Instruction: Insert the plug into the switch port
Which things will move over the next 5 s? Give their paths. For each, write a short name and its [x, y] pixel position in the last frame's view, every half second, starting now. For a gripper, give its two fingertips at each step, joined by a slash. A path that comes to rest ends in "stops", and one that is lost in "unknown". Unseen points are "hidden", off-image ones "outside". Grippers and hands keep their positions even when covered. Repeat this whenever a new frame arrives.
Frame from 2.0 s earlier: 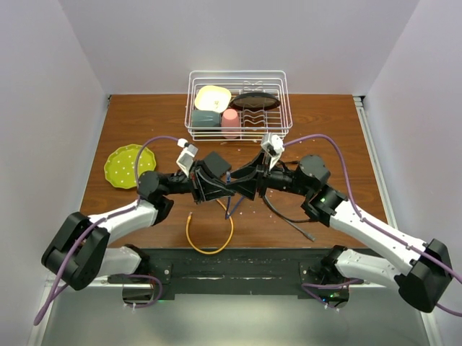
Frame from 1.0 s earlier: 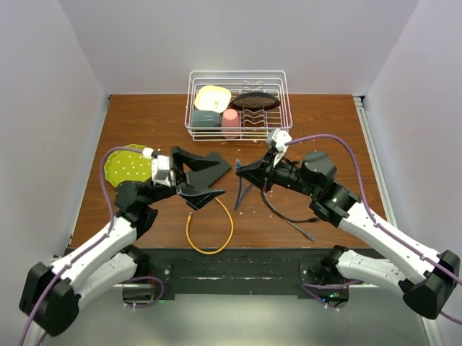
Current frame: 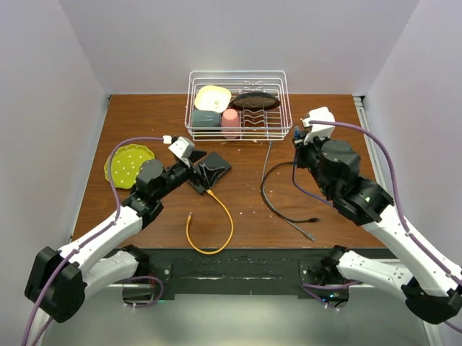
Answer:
black network switch: [207, 173] [207, 173] [207, 173] [207, 173] [208, 173] [209, 175] [210, 176] [212, 177] [213, 178] stops
blue ethernet cable: [305, 175] [300, 190] [290, 198] [273, 196] [268, 197] [267, 197] stops
robot's left gripper: [206, 152]/[223, 166] [194, 150]/[212, 159] [189, 156]/[206, 161] [187, 162]/[203, 163] [190, 162]/[205, 164] [200, 165]/[208, 166] [201, 165]/[208, 167] [202, 168]/[210, 170] stops
robot's right gripper: [295, 138]/[296, 138] [262, 176]/[262, 176] [241, 191]/[241, 191] [227, 193]/[228, 193] [223, 194]/[223, 194] [223, 194]/[223, 194] [223, 195]/[223, 195] [224, 196]/[224, 196] [225, 198]/[226, 197] stops

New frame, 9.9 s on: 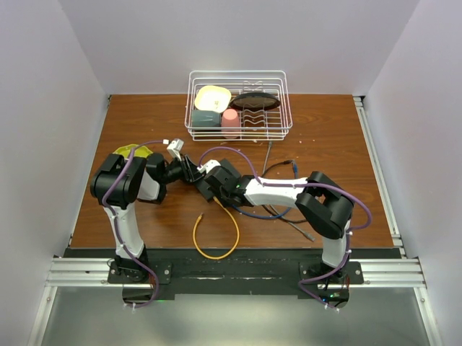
black ethernet cable: [279, 195] [279, 195] [279, 195] [279, 195] [279, 195] [279, 195] [279, 195] [279, 195] [279, 195] [281, 193] [285, 185]
robot's left gripper: [207, 172]/[209, 172] [208, 172]/[210, 172] [208, 172]/[210, 172] [205, 171]/[208, 171] [199, 173]/[209, 174] [190, 167]/[206, 168] [177, 142]/[197, 148] [180, 140]/[198, 148] [175, 142]/[194, 147] [172, 143]/[192, 147] [171, 143]/[192, 147]
robot's right gripper: [225, 196]/[226, 196] [225, 196]/[226, 196] [225, 195]/[225, 195] [224, 196]/[224, 196] [218, 194]/[222, 191] [211, 185]/[233, 173] [220, 181]/[243, 170] [233, 175]/[257, 168] [248, 165]/[270, 165] [259, 172]/[268, 173] [263, 170]/[263, 170]

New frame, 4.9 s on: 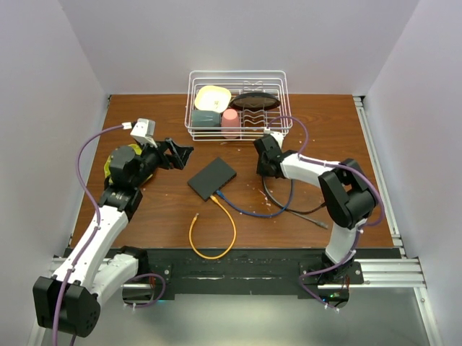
black ethernet cable: [284, 189] [286, 161] [301, 139] [288, 187] [287, 211] [287, 212] [287, 210] [284, 200] [267, 195] [260, 192] [259, 192]
robot's left gripper: [171, 143]/[191, 147] [174, 144]/[194, 148] [176, 144]/[196, 148] [179, 145]/[198, 150] [179, 145]/[198, 149] [179, 145]/[198, 149] [179, 145]/[198, 149] [180, 144]/[199, 149] [189, 147]/[205, 150] [208, 154]/[219, 159] [223, 159]/[229, 163]
robot's right gripper: [263, 171]/[263, 171] [263, 142]/[263, 142] [287, 130]/[287, 130] [270, 179]/[270, 179] [261, 196]/[276, 189] [255, 185]/[267, 183] [255, 191]/[259, 190] [255, 192]/[255, 192] [241, 184]/[241, 184] [234, 182]/[234, 182] [232, 183]/[232, 183]

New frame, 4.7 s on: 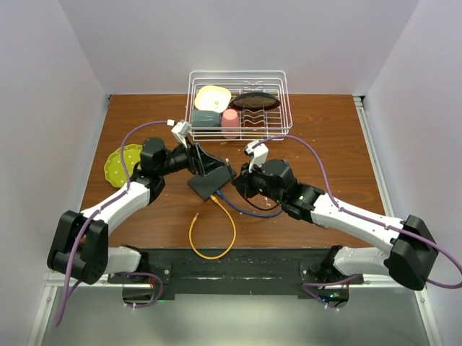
black ethernet cable: [259, 191] [259, 192] [258, 193] [255, 195] [253, 196] [254, 199] [255, 200] [256, 202] [256, 205] [259, 203] [271, 201]
robot's left gripper: [214, 157]/[224, 163] [226, 162]/[230, 165] [231, 163]/[231, 163] [228, 162]/[228, 162] [224, 173]/[224, 174] [223, 175]/[223, 175] [223, 175]/[223, 176] [224, 175]/[224, 176] [224, 174]/[224, 175] [210, 150]/[221, 168] [199, 146]/[215, 158]
robot's right gripper: [233, 182]/[233, 182] [232, 183]/[232, 183] [231, 185]/[233, 184] [226, 191]/[236, 182] [226, 190]/[232, 181] [223, 191]/[228, 183] [220, 190]/[224, 183] [220, 187]/[223, 182] [221, 185]/[221, 185] [225, 184]/[225, 184] [233, 179]/[233, 179]

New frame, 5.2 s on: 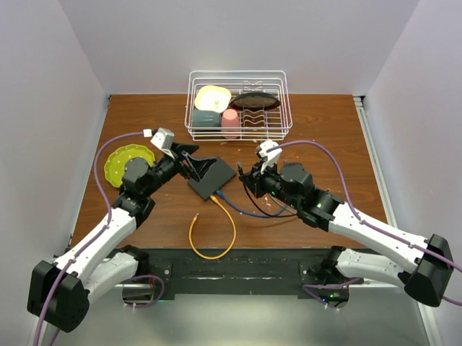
black network switch: [212, 179] [212, 179] [212, 179] [212, 179] [215, 181] [219, 184] stops
black ethernet cable: [279, 202] [279, 203] [281, 203] [279, 205] [278, 205] [278, 205] [278, 205] [273, 204] [269, 203] stops
robot's left gripper: [198, 146]/[215, 158] [201, 147]/[218, 156] [193, 149]/[212, 153] [194, 164]/[209, 164] [202, 167]/[215, 168] [212, 174]/[222, 175] stops
robot's right gripper: [241, 176]/[241, 176] [243, 178]/[243, 178] [243, 187]/[243, 186] [242, 193]/[242, 193] [243, 195]/[243, 195] [241, 197]/[241, 197] [246, 197]/[246, 197] [245, 203]/[246, 202] stops

